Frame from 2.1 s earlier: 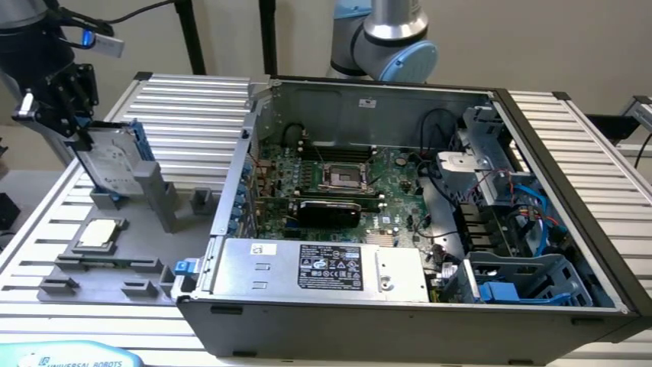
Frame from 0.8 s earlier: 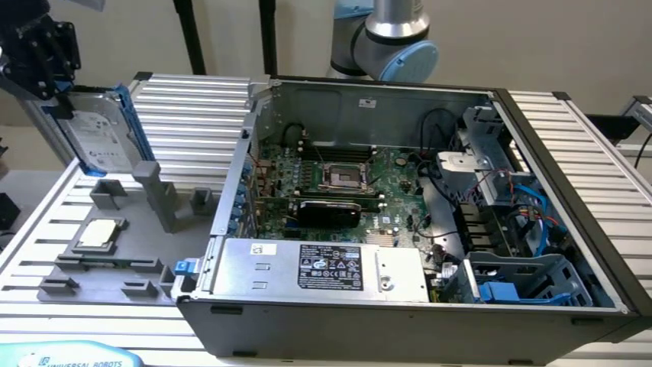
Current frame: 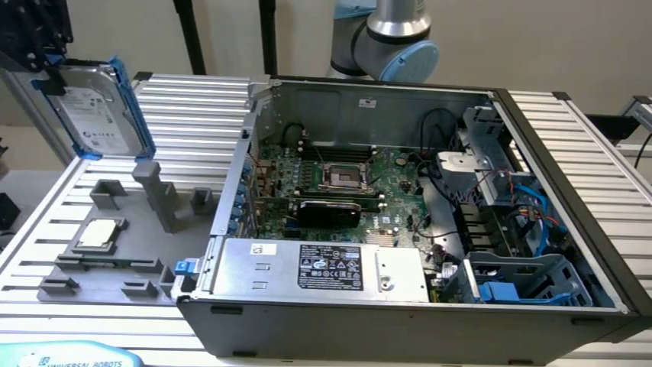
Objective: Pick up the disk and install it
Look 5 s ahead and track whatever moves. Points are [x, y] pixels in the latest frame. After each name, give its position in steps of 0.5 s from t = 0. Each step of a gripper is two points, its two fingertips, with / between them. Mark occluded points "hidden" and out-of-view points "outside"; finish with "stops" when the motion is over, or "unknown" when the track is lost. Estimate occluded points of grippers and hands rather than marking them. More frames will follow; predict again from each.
hard disk in blue caddy: [99, 110] [102, 95] [107, 79] [118, 63] [131, 50] [147, 42] [165, 39] [184, 38] [204, 38] [223, 41] [242, 43]
gripper: [69, 86]/[59, 95] [71, 70]/[61, 79] [78, 53]/[69, 62] [89, 35]/[80, 44] [100, 17]/[91, 25] [116, 7]/[107, 16] [135, 4]/[127, 12] [154, 2]/[147, 10] [174, 2]/[168, 11] [195, 4]/[189, 13] [214, 8]/[209, 17]

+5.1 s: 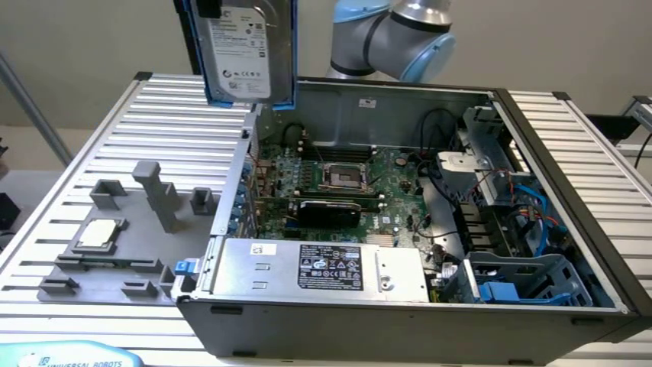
hard disk in blue caddy: [246, 44] [266, 48] [286, 53] [308, 58] [330, 63] [352, 69] [375, 75] [398, 80] [421, 88] [442, 95] [461, 103]
gripper: [218, 9]/[213, 18] [238, 13]/[234, 23] [258, 18]/[256, 28] [280, 23]/[278, 33] [302, 28]/[301, 39] [324, 33]/[324, 44] [347, 39]/[348, 51] [370, 46]/[372, 58] [393, 53]/[396, 65] [411, 61]/[416, 74] [429, 70]/[434, 83]

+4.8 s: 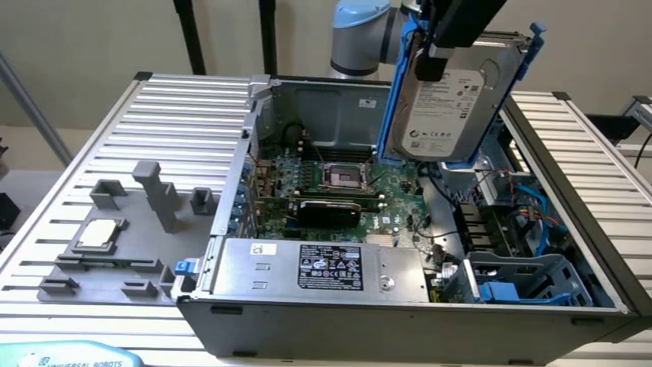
hard disk in blue caddy: [453, 100] [472, 109] [490, 119] [506, 129] [523, 141] [540, 154] [557, 167] [575, 181] [593, 190] [600, 194] [601, 195]
gripper: [422, 66]/[427, 79] [440, 75]/[446, 89] [457, 84]/[464, 99] [472, 95]/[480, 111] [488, 107]/[497, 123] [505, 119]/[515, 137] [523, 132]/[535, 151] [545, 146]/[558, 167] [569, 155]/[583, 176] [575, 159]/[589, 180] [574, 159]/[589, 180]

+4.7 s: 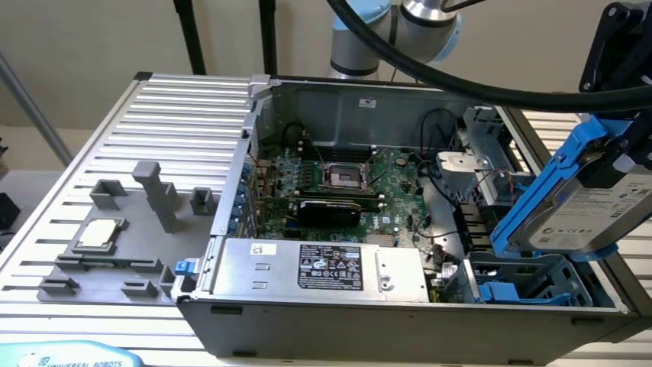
hard disk in blue caddy: [601, 195] [601, 195] [601, 195] [600, 196] [594, 199] [587, 203] [582, 207] [577, 210] [572, 213] [568, 216] [565, 218]
gripper: [574, 159]/[589, 180] [574, 159]/[589, 180] [574, 159]/[589, 180] [574, 159]/[589, 180] [573, 161]/[588, 183] [565, 169]/[579, 191] [555, 177]/[568, 198] [550, 182]/[562, 204] [548, 184]/[560, 206] stops

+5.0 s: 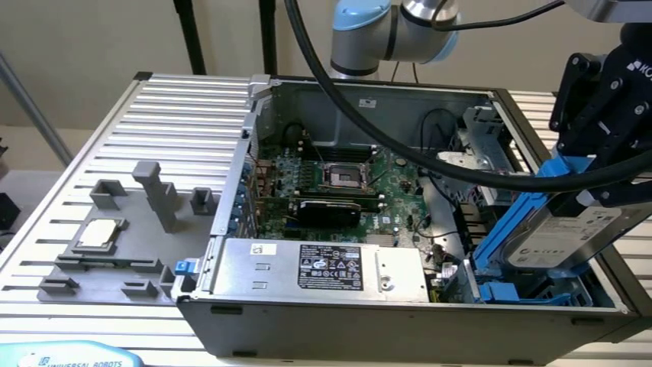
hard disk in blue caddy: [565, 218] [562, 221] [559, 223] [556, 226] [554, 229] [551, 232] [548, 234] [545, 238] [543, 242] [540, 246] [537, 250]
gripper: [548, 188]/[560, 209] [546, 191]/[558, 212] [545, 194]/[557, 215] [543, 197]/[555, 218] [540, 200]/[551, 221] [536, 203]/[547, 224] [531, 205]/[542, 226] [528, 209]/[538, 229] [524, 214]/[533, 234] [519, 220]/[529, 240] [515, 225]/[525, 245]

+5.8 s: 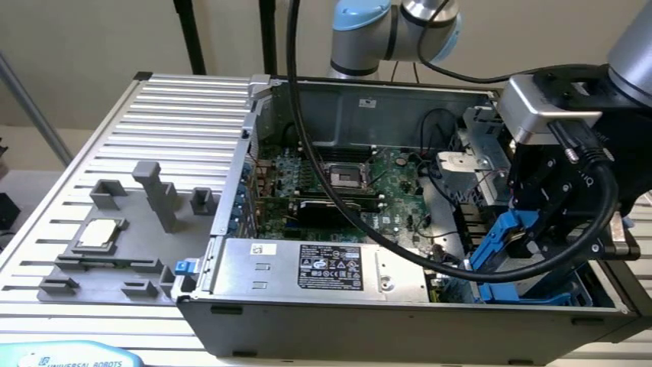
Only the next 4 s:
hard disk in blue caddy: [533, 256] [531, 258] [524, 270] [512, 290] stops

